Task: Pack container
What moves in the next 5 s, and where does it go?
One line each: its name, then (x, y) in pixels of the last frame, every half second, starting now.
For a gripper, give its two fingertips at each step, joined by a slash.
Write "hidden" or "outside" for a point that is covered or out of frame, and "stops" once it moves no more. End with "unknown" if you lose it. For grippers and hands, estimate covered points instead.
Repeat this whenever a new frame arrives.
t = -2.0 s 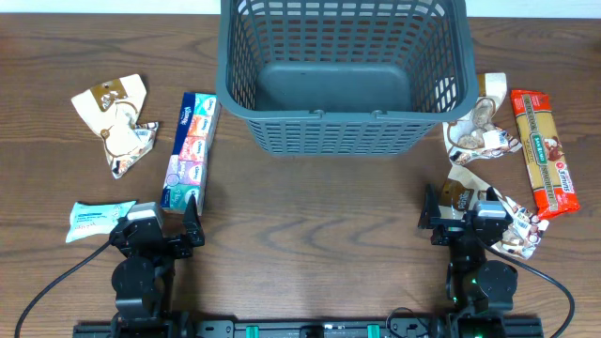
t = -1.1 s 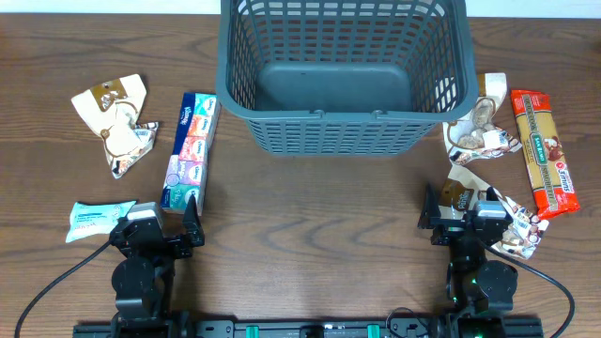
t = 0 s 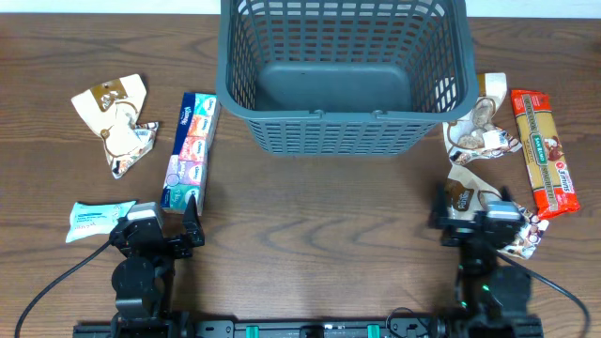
robot's right gripper: (450, 183)/(506, 187) outside (582, 128)/outside (579, 80)/outside (543, 92)/(597, 88) (528, 91)/(571, 96) (488, 90)/(534, 88) (476, 105)/(519, 107) (468, 119)/(509, 123) (465, 125)/(504, 130) (465, 126)/(502, 131)

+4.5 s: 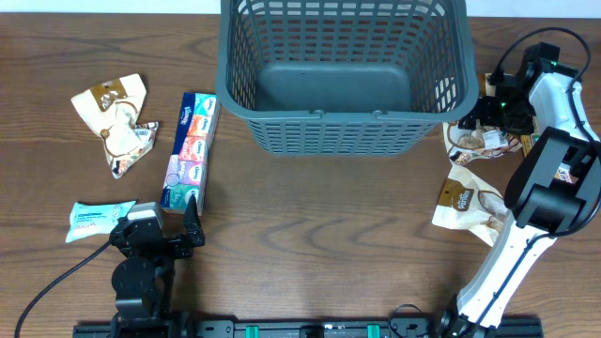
beige and brown snack pouch: (480, 120) (481, 120) (481, 119) (489, 104) (524, 65) (533, 42) (462, 47) (390, 52) (360, 62) (355, 74) (350, 84)
robot's right gripper: (465, 125)/(504, 130) (465, 126)/(502, 131) (484, 127)/(484, 128) (484, 122)/(485, 122) (552, 51)/(552, 51) outside outside (368, 48)/(368, 48) (366, 74)/(366, 74) (346, 85)/(382, 75) (351, 53)/(392, 41)

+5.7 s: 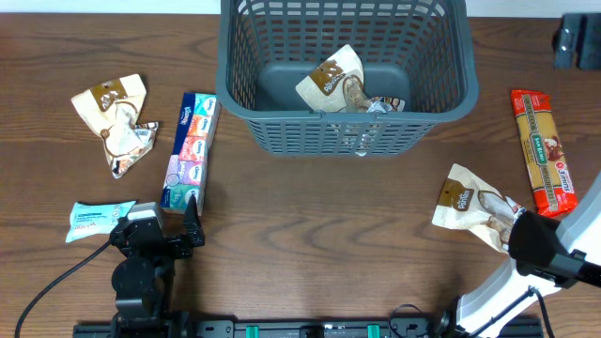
red and yellow spaghetti packet: (545, 153) (545, 153) (544, 152) (544, 151) (542, 148) (538, 141) (538, 120) (558, 39) (493, 5) (385, 12) (348, 39)
robot's right gripper: (563, 37)/outside (535, 110)/(590, 105) (560, 125)/outside (520, 164)/(562, 166) (519, 163)/(562, 165) (546, 158)/(548, 158) (525, 143)/(527, 143) (562, 30)/(565, 29) outside outside (349, 38)/(351, 36)

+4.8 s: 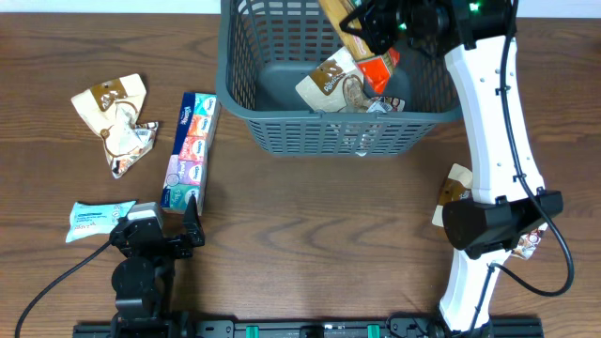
red and yellow spaghetti packet: (353, 28) (342, 54) (332, 75) (324, 101) stops
robot's right gripper: (350, 24)/(352, 22) (346, 65)/(348, 64) (341, 95)/(350, 89) (329, 95)/(358, 71) outside (537, 13)/outside (517, 62)/(581, 78) (496, 102)/(554, 118) (506, 76)/(530, 124) (496, 118)/(517, 162) (477, 184)/(483, 219)

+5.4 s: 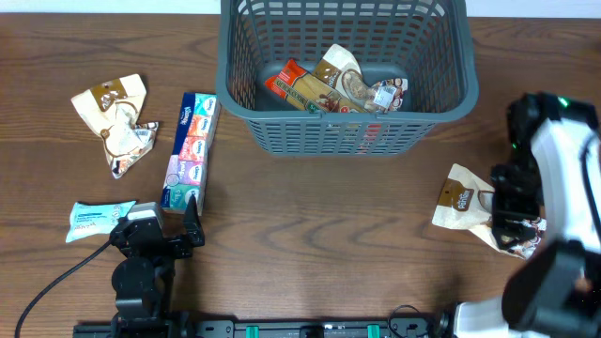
beige and brown snack pouch: (486, 212) (486, 212) (486, 212) (486, 212) (486, 212) (487, 212) (488, 212) (491, 211) (494, 210) (504, 189) (525, 91)
robot's right gripper: (506, 204)/(506, 246) (501, 204)/(512, 251) (493, 200)/(504, 245) (483, 207)/(493, 251) (483, 200)/(492, 244) (480, 196)/(489, 239) (480, 198)/(488, 240) (484, 213)/(488, 237) (491, 212)/(492, 218) (492, 198)/(495, 204) (551, 74)/(556, 81)

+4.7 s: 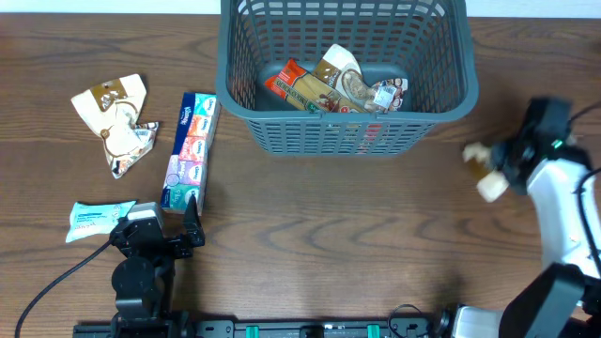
beige and brown snack pouch: (511, 175) (535, 36) (432, 20) (367, 44) (368, 68) (364, 79) stops
robot's right gripper: (513, 157)/(517, 163) (548, 3)/(554, 10) outside (367, 36)/(374, 38) (360, 77)/(367, 78) (357, 90)/(364, 91) (345, 92)/(378, 97) (354, 19)/(401, 23) outside (592, 46)/outside (563, 77)/outside

